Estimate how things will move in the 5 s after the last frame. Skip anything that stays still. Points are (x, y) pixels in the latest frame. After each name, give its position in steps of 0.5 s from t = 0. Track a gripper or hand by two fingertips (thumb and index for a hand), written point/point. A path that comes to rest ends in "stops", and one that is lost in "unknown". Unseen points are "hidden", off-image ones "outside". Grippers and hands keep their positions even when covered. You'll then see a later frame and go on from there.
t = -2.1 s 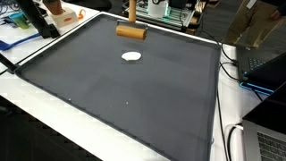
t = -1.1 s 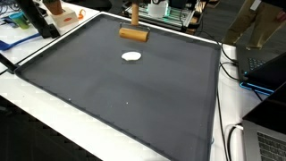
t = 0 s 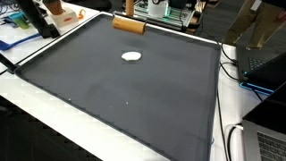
wooden roller with handle: (129, 20) (127, 20) (126, 21) (124, 25) (120, 27) (116, 27) (113, 28) (109, 30) (109, 31) (111, 32) (112, 36)
gripper: outside outside outside outside outside outside outside outside outside/(97, 3) (88, 1)/(99, 5) (90, 11)/(100, 16)

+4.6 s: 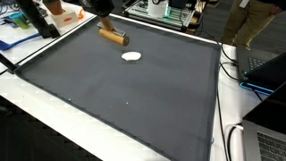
wooden roller with handle: (112, 32) (112, 38) (113, 42) (113, 47) (114, 52) (116, 57) (119, 56) (118, 53) (116, 50) (110, 37) (104, 24)
human hand: (270, 11)/(271, 15) (268, 11)/(269, 14) (268, 11)/(269, 15) (269, 11)/(270, 15) (269, 11)/(270, 15) (270, 11)/(271, 15) (270, 11)/(271, 15) (269, 11)/(270, 15) (268, 12)/(269, 16) (266, 11)/(267, 15) (264, 10)/(265, 14)
gripper: (88, 3)/(99, 7) (89, 13)/(100, 18) (89, 16)/(99, 21) (91, 23)/(101, 29) (93, 32)/(103, 38) (95, 38)/(105, 43) (100, 39)/(109, 45) (101, 39)/(110, 45) (94, 28)/(104, 35) (82, 8)/(90, 14) outside

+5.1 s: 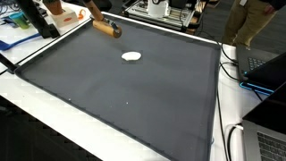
wooden roller with handle: (103, 23) (93, 18) (90, 10) (96, 4) (95, 8) (97, 11) (106, 8) (105, 10) (107, 16) (114, 21) (108, 25)
human hand: (264, 10)/(265, 14) (260, 10)/(261, 14) (256, 10)/(258, 14) (260, 11)/(262, 15) (261, 12)/(263, 16) (255, 10)/(257, 14) (256, 10)/(258, 14) (261, 11)/(263, 15) (259, 11)/(261, 15) (260, 11)/(261, 15) (262, 12)/(263, 16)
gripper: outside outside outside outside outside outside outside outside outside outside outside/(104, 1)

